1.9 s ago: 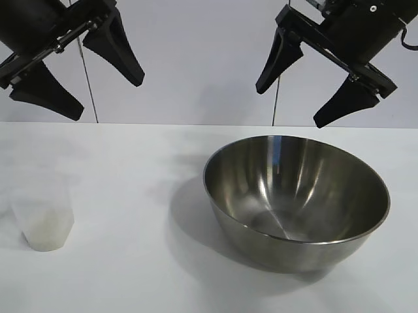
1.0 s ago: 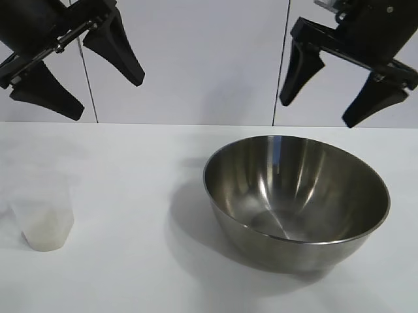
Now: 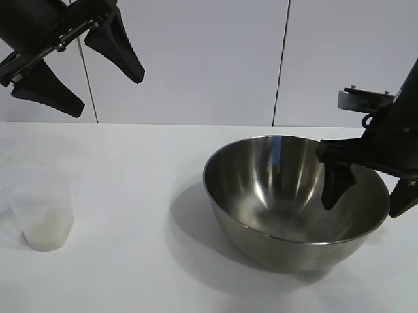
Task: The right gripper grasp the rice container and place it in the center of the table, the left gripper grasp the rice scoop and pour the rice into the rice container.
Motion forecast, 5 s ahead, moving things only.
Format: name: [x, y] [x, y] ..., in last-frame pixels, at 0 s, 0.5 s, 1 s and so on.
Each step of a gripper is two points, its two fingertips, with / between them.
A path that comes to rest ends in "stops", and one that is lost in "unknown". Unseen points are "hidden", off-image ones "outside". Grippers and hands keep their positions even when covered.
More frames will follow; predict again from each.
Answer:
stainless steel bowl: [296, 202] [286, 202] [268, 181] [243, 185] [217, 188] [203, 191] stops
left gripper: [140, 82]/[79, 116] [140, 82]/[79, 115] [140, 82]/[79, 115] [140, 80]/[79, 114] [140, 79]/[80, 112] [140, 76]/[80, 109] [139, 78]/[80, 109] [137, 78]/[81, 100] [96, 41]/[67, 35] outside outside
right gripper: [327, 208]/[393, 217] [344, 217]/[362, 220] [326, 196]/[342, 198] [302, 195]/[317, 196] [278, 195]/[292, 194] [260, 192]/[279, 190] [251, 147]/[308, 159] [277, 102]/[339, 129] [283, 98]/[344, 126] [283, 99]/[345, 126] [285, 101]/[347, 127]

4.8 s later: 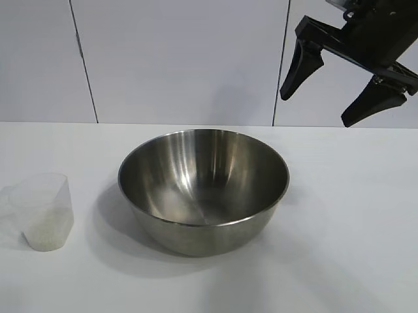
clear plastic rice scoop: [42, 211] [42, 211] [42, 211] [42, 211] [42, 211] [42, 211] [42, 211] [45, 209] [49, 205] [53, 199] [56, 193]
left gripper: outside outside outside outside outside [16, 241]/[5, 244] [23, 231]/[13, 234] [25, 221]/[16, 224] [29, 207]/[20, 209] [33, 191]/[24, 194] [36, 175]/[28, 179]
right gripper: [283, 99]/[345, 126] [286, 103]/[348, 129] [288, 106]/[351, 131] [289, 107]/[352, 131] stops

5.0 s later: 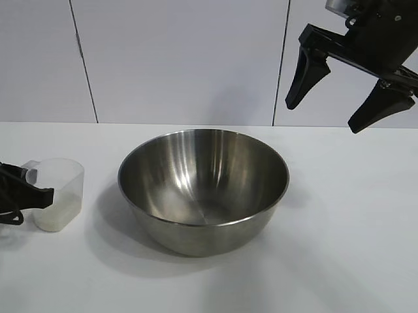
clear plastic rice scoop: [57, 193] [64, 192] [71, 191] [78, 190] [88, 191] [93, 192] [93, 192] [94, 192] [102, 185] [107, 178] [110, 172]
left gripper: [37, 173]/[29, 177] [43, 176]/[35, 181] [49, 178]/[42, 184] [56, 181]/[49, 187] [64, 184]/[60, 192] [68, 190]/[65, 197] [71, 200]/[67, 207] [79, 183]/[70, 191] [87, 169]/[81, 175] [89, 161]/[84, 166] [89, 155]/[85, 160]

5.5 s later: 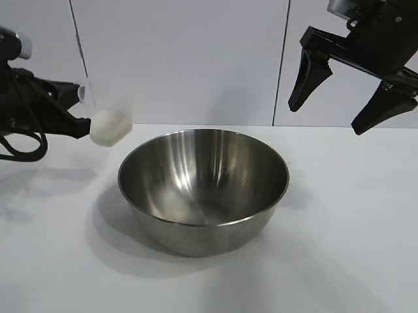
clear plastic rice scoop: [108, 113] [150, 116] [178, 128] [188, 137] [196, 124] [197, 119] [180, 85] [161, 50] [110, 49] [57, 109] [84, 163]
left gripper: [84, 90]/[80, 95] [140, 82]/[138, 88] [185, 89]/[183, 94] [210, 103]/[207, 107] [225, 97]/[223, 102] [232, 97]/[230, 104] [190, 62]/[188, 69] [146, 27]/[143, 33] [81, 29]/[78, 35] [32, 94]/[29, 101] [61, 145]/[57, 150]

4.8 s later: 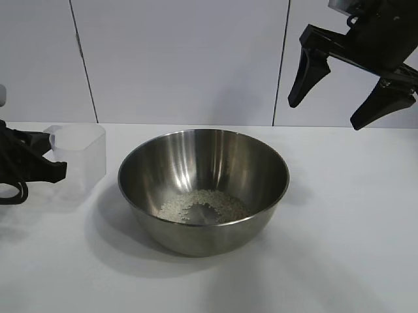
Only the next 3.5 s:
clear plastic rice scoop: [78, 158] [94, 170] [107, 179] [109, 182] stops
left gripper: [54, 139]/[50, 144] [73, 153]/[69, 159] [83, 161]/[79, 169] [53, 161]/[52, 170] [26, 112]/[14, 127] [54, 50]/[9, 74] [89, 50]/[34, 78] [116, 72]/[63, 101]
right gripper: [292, 107]/[355, 129] [292, 106]/[355, 128] [292, 106]/[355, 128] [292, 106]/[355, 128] [292, 107]/[355, 129] [291, 107]/[355, 129] [284, 102]/[346, 128] [274, 95]/[333, 125]

